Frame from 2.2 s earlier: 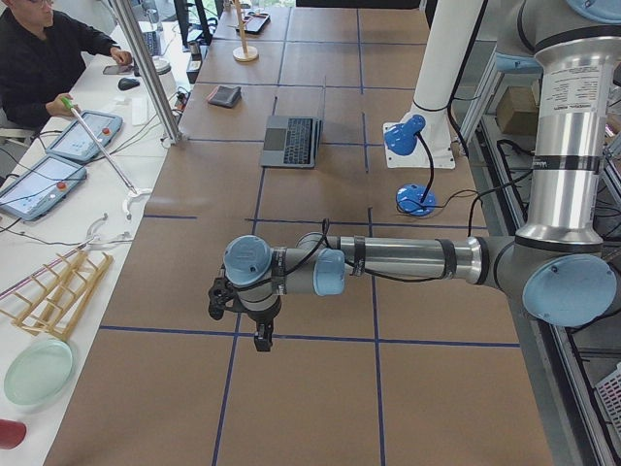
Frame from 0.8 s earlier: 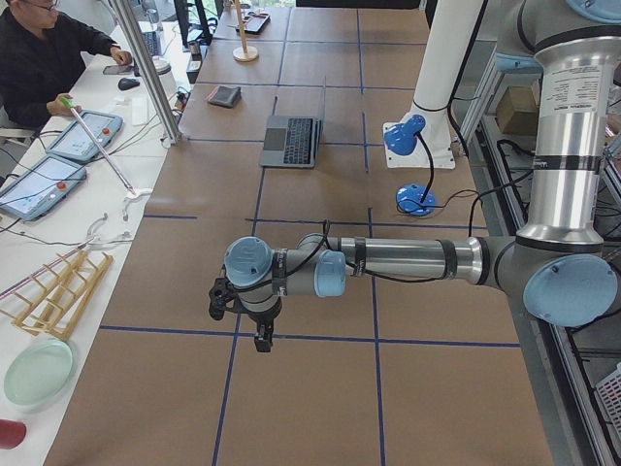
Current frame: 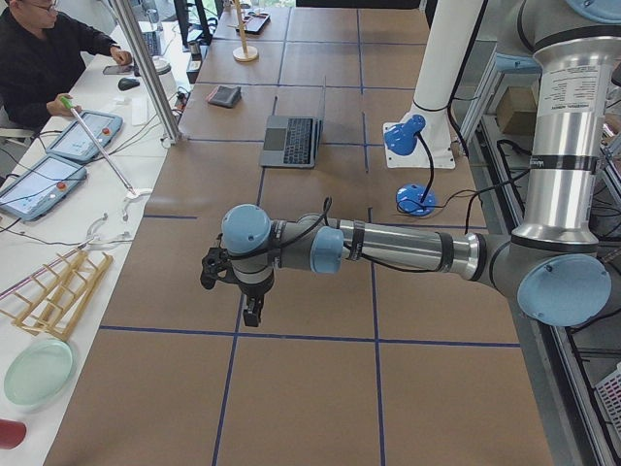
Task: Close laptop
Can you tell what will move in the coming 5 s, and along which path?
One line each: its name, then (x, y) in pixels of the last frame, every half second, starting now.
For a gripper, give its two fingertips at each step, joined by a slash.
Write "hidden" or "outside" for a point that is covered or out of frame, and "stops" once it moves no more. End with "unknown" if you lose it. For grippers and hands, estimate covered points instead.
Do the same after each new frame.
robot's left gripper: (257, 320)/(264, 286) (262, 257)/(267, 227) (285, 191)/(286, 168) (305, 132)/(305, 128) (325, 117)/(325, 117) (341, 113)/(341, 112) (351, 120)/(351, 119) (346, 125)/(346, 124) (342, 125)/(342, 124) (327, 121)/(327, 121) (313, 119)/(313, 119)
robot's right gripper: (315, 1)/outside outside (311, 4)/outside (317, 19)/(318, 17) (327, 44)/(327, 44) (346, 66)/(346, 66) (358, 91)/(358, 91) (353, 102)/(353, 102) (338, 106)/(338, 106) (326, 101)/(326, 101) (312, 100)/(312, 100)

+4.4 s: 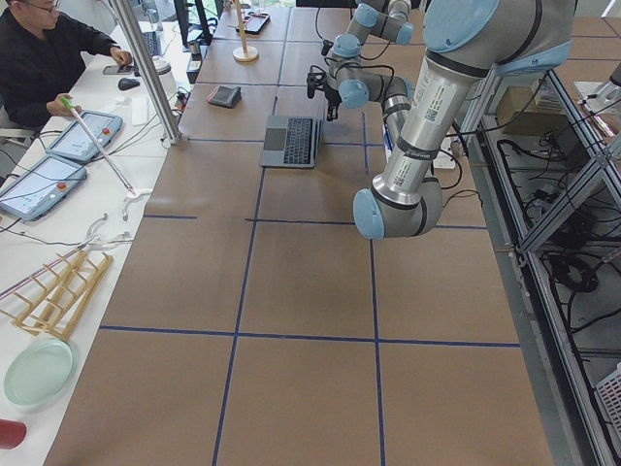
robot's left gripper: (329, 121)/(329, 121) (315, 120)/(315, 120) (306, 119)/(306, 118) (291, 125)/(291, 124) (284, 132)/(284, 132) (278, 138)/(278, 138) (272, 144)/(272, 144) (269, 151)/(269, 151) (270, 153)/(270, 153) (265, 154)/(265, 145) (252, 167)/(253, 147)
robot's right gripper: (328, 102)/(328, 102) (314, 100)/(314, 100) (302, 101)/(302, 101) (297, 101)/(297, 101) (286, 111)/(286, 111) (280, 113)/(280, 113) (277, 110)/(277, 110) (273, 100)/(273, 100) (269, 92)/(271, 87) (273, 65)/(277, 59) (292, 48)/(292, 39)

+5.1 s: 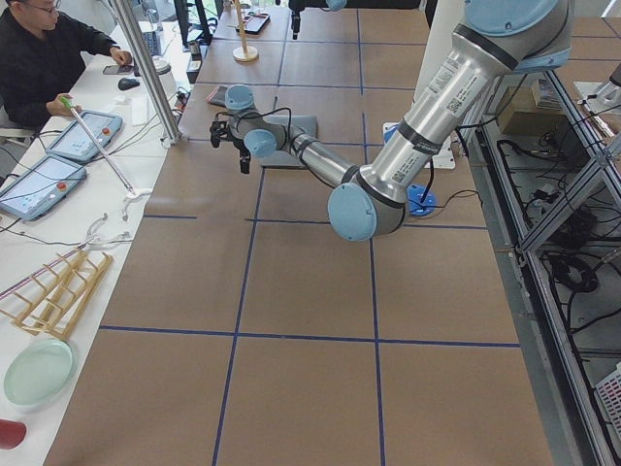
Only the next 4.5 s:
robot's left gripper: (247, 173)/(248, 153) (241, 206)/(245, 182) (246, 277)/(253, 249) (250, 335)/(258, 301) (261, 345)/(268, 310) (262, 344)/(269, 309) (263, 341)/(269, 306) (262, 337)/(269, 302) (268, 337)/(274, 302) (268, 338)/(274, 302)
robot's right gripper: (297, 43)/(296, 33) (305, 29)/(304, 19) (306, 25)/(306, 15) (311, 16)/(311, 9) (316, 6)/(316, 0) stops

